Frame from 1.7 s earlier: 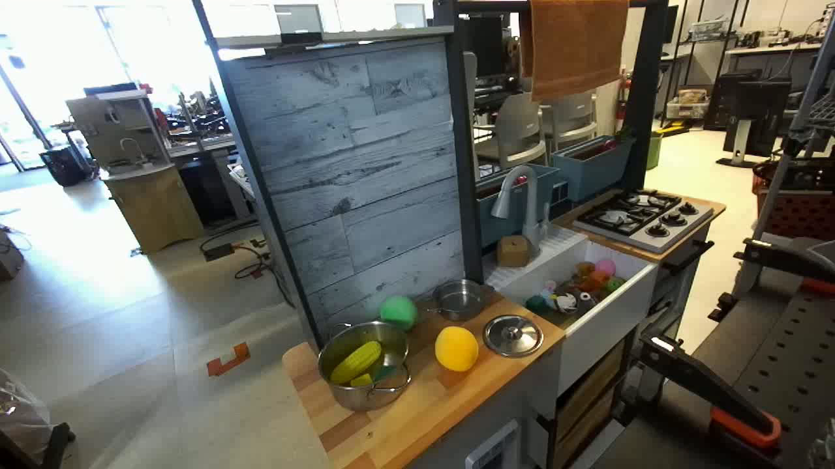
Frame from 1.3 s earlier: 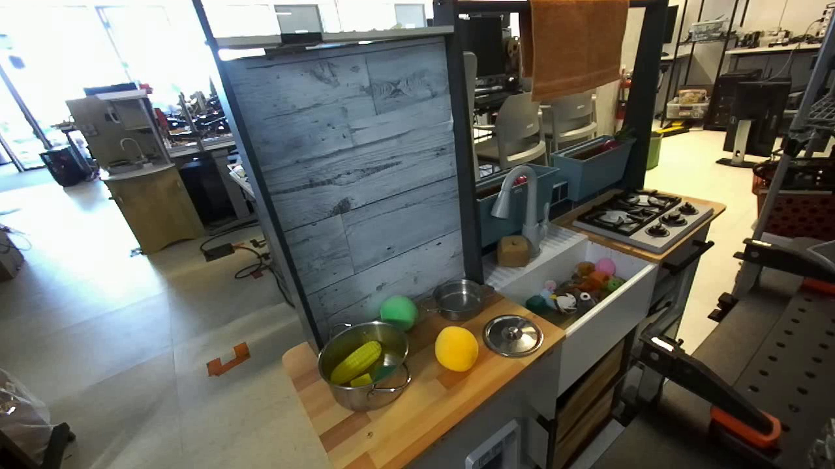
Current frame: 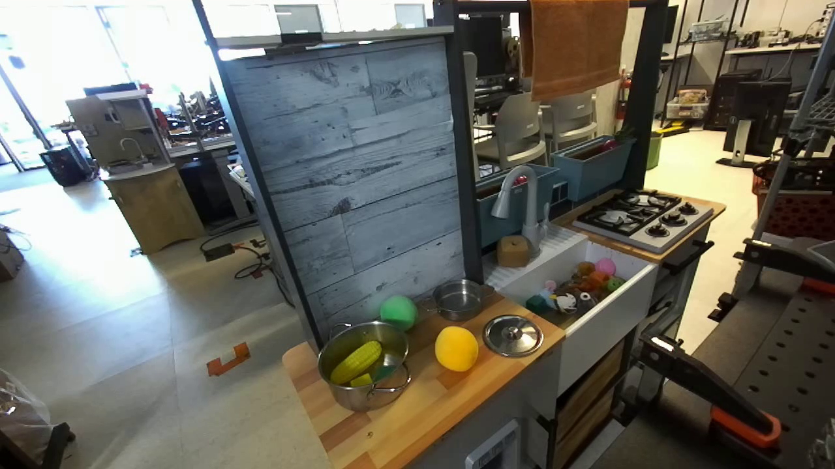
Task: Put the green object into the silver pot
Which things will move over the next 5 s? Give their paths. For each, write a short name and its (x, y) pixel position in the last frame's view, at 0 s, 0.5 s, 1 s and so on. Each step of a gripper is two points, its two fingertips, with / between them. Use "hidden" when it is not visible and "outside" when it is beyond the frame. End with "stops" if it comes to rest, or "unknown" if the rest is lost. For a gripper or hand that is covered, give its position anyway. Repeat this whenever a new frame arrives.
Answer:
gripper: outside outside outside (565, 118)/(516, 141) (492, 209)/(443, 229) (463, 252)/(413, 270) (455, 267)/(408, 282) (442, 282)/(395, 296) (439, 298)/(393, 315) (430, 309)/(406, 318) (419, 313)/(419, 313)

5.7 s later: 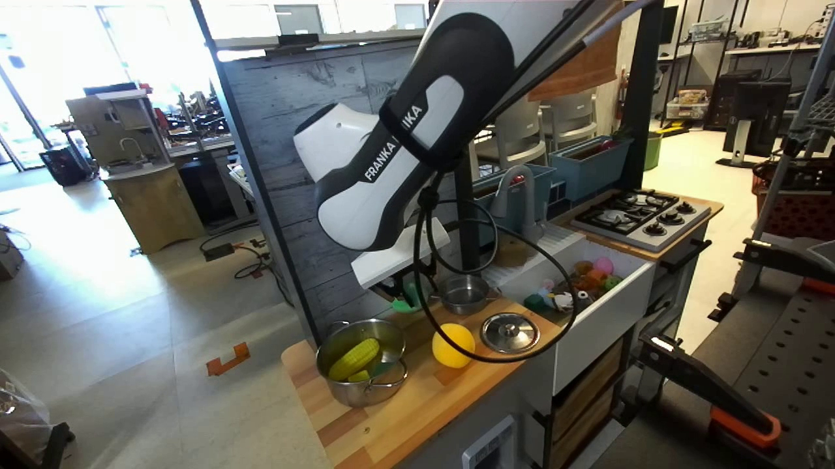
green plush ball: (406, 298) (409, 297) (420, 296) (419, 296) (415, 279) (422, 292) (429, 306) (417, 314) (393, 320) (369, 325) (367, 330)
gripper: (434, 290)/(412, 303) (442, 274)/(403, 299) (430, 279)/(402, 294) (421, 287)/(413, 291) (412, 270)/(407, 273) (399, 281)/(393, 284) (422, 298)/(416, 302) (422, 307)/(416, 311) (371, 313)/(364, 317) (369, 310)/(347, 319) (369, 310)/(347, 319)

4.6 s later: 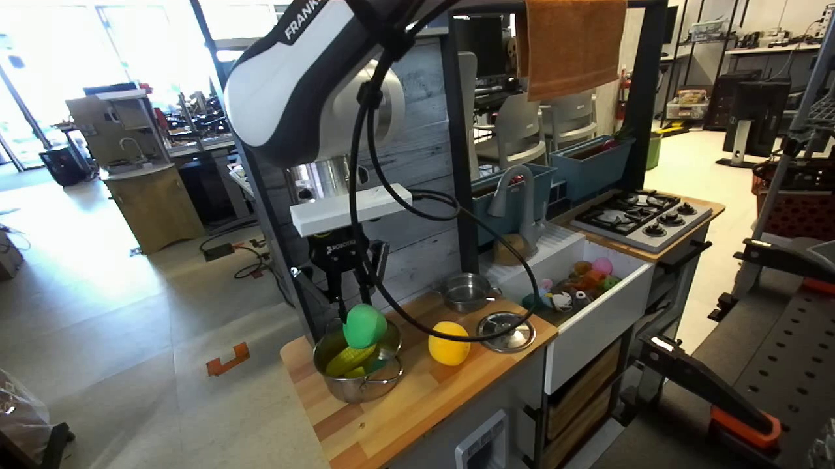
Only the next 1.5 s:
green plush ball: (364, 326) (368, 331) (372, 335) (376, 340)
gripper: (368, 310)/(347, 319) (371, 309)/(345, 321) (383, 300)/(330, 322) (384, 300)/(330, 323)

